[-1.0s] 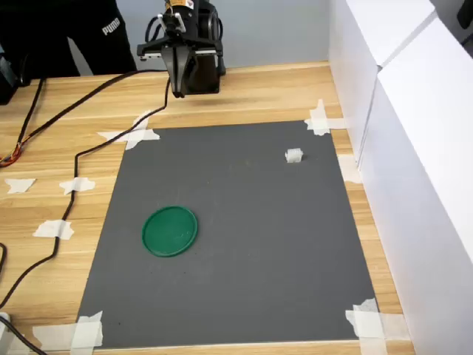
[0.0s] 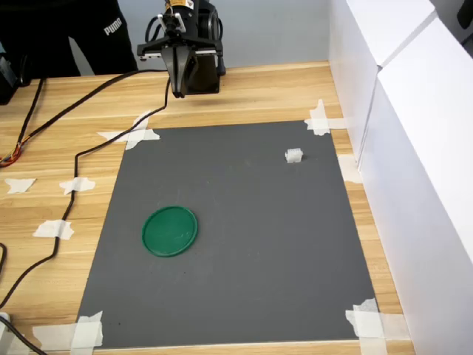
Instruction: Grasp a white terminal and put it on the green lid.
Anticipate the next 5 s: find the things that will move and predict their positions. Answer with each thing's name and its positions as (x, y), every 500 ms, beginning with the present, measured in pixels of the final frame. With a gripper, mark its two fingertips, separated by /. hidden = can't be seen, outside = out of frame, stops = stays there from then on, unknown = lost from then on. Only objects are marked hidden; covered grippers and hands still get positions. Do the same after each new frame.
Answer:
gripper: (180, 95)/(180, 95) (180, 78)/(180, 78) (197, 70)/(197, 70) (259, 60)/(259, 60) (296, 65)/(295, 70) (290, 75)/(291, 98) (300, 80)/(302, 107) (290, 112)/(292, 140) (291, 131)/(293, 160) (296, 136)/(296, 166) (297, 146)/(296, 167)

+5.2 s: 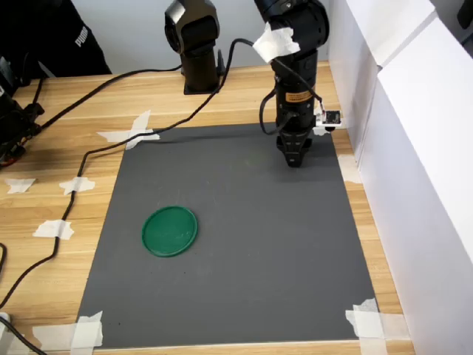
white terminal: hidden hidden (222, 130) (176, 139) (144, 179) (154, 210) (170, 217) (178, 218) stops
gripper: (297, 149)/(296, 164) (292, 151)/(291, 155) (251, 135)/(247, 139) (169, 137)/(162, 140) (143, 184)/(137, 187) (153, 212)/(147, 216) (174, 214)/(167, 220) (179, 202)/(152, 226) (174, 169)/(148, 179) (124, 79)/(124, 79) (159, 78)/(159, 78)

